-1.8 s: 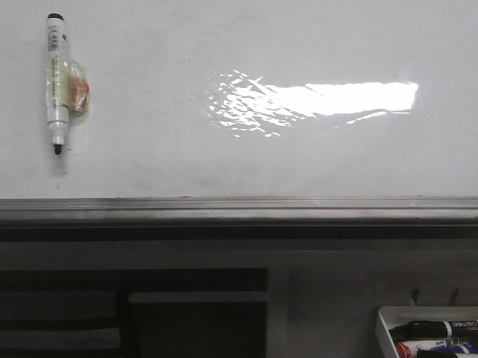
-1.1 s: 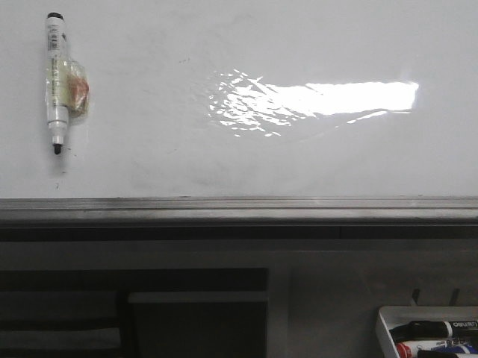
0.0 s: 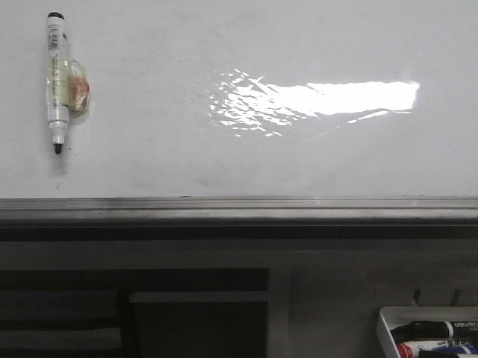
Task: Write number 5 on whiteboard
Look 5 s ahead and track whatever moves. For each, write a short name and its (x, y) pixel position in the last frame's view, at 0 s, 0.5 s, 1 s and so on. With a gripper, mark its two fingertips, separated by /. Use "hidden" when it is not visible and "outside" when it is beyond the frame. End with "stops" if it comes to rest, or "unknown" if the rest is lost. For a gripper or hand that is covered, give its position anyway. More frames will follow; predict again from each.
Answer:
white marker with taped red magnet: (61, 85) (61, 85) (61, 85) (61, 85) (61, 85) (61, 85) (63, 84) (83, 79) (128, 81) (147, 95) (159, 102)
left gripper: outside outside outside outside outside (60, 106)/(21, 88) (84, 114)/(49, 82) (86, 128)/(68, 100) (105, 140)/(85, 108) (125, 152)/(106, 115) (138, 159)/(120, 119)

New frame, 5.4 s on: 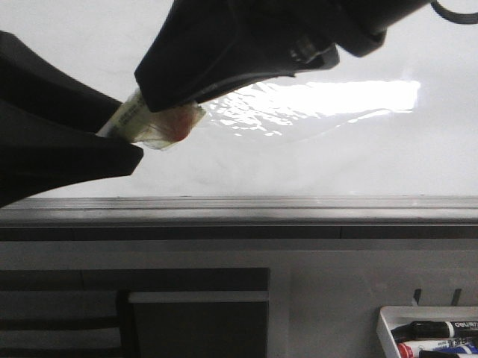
white marker with taped red magnet: (160, 103) (196, 32) (217, 36) (221, 79) (197, 78) (206, 62) (224, 41) (233, 21) (220, 41) (193, 87) (195, 94)
left gripper: (138, 161)/(121, 118) (76, 102)/(44, 60) (48, 77)/(10, 38) (45, 75)/(7, 39) (45, 75)/(6, 39) (45, 75)/(6, 38) (45, 75)/(7, 37) (89, 86)/(55, 45) (137, 108)/(107, 66) (187, 136)/(161, 97) (187, 142)/(162, 107)
right gripper: (144, 92)/(190, 91) outside outside (208, 63)/(237, 65) (183, 65)/(214, 67) (194, 48)/(224, 50) (214, 25)/(243, 28) outside outside (180, 63)/(228, 58) (183, 71)/(233, 63)

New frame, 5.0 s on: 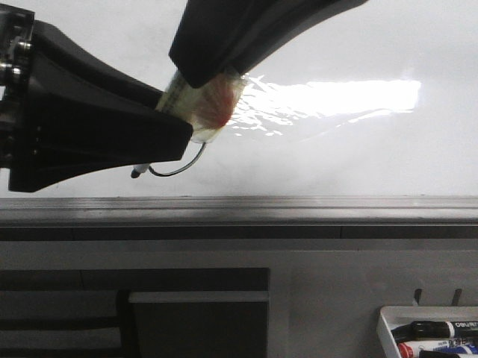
white marker with taped red magnet: (196, 94) (105, 78) (85, 103) (92, 105) stops
left gripper: (187, 142)/(163, 107) (111, 113)/(55, 61) (99, 126)/(81, 46) (108, 111)/(82, 74) (108, 85)/(63, 109) outside outside outside outside outside outside
right gripper: (183, 72)/(233, 63) (202, 24)/(276, 25) (230, 18)/(293, 21) (237, 23)/(294, 25) (242, 23)/(292, 25) outside outside outside outside outside outside

